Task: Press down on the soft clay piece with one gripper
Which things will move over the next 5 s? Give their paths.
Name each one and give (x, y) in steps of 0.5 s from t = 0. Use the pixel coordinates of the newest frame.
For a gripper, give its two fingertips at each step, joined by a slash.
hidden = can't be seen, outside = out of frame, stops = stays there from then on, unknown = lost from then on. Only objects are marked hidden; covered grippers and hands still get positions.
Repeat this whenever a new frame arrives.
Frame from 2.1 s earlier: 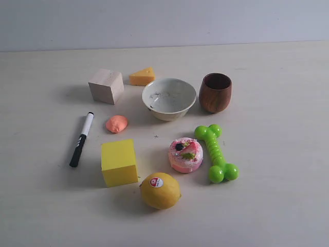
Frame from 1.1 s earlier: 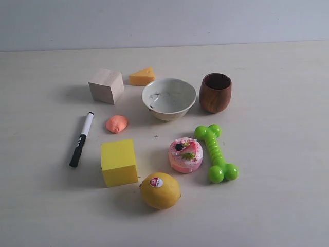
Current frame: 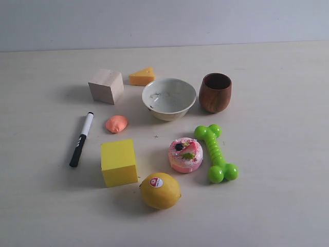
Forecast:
robot's left gripper: outside outside (18, 42)/(21, 42) (32, 39)/(34, 38) (60, 43)/(62, 43) (96, 80)/(98, 80) (112, 106)/(113, 106) (123, 106)/(124, 107) (118, 107)/(120, 108) (119, 110)/(120, 111) (120, 112)/(121, 112)

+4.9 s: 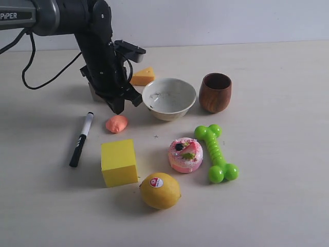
robot's left gripper: (120, 111)/(121, 111) (118, 118)/(119, 118) (118, 118)/(118, 118) (121, 118)/(121, 118) (119, 121)/(120, 122) (117, 125)/(117, 125) (118, 126)/(118, 126) (117, 130)/(117, 130) stops

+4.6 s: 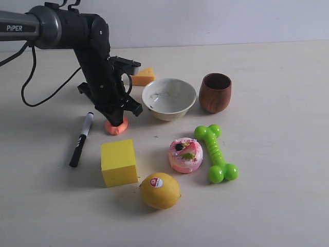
salmon-pink soft clay piece: (117, 125) (117, 126) (118, 126) (118, 127) (113, 120) (111, 116) (113, 119) stops
robot's left gripper: (117, 132)/(117, 132) (116, 131)/(119, 132) (114, 129)/(122, 133) (114, 126)/(128, 133) (115, 124)/(123, 128) (114, 113)/(114, 113) (109, 100)/(110, 100) (71, 74)/(72, 74) (5, 20)/(6, 21) outside outside

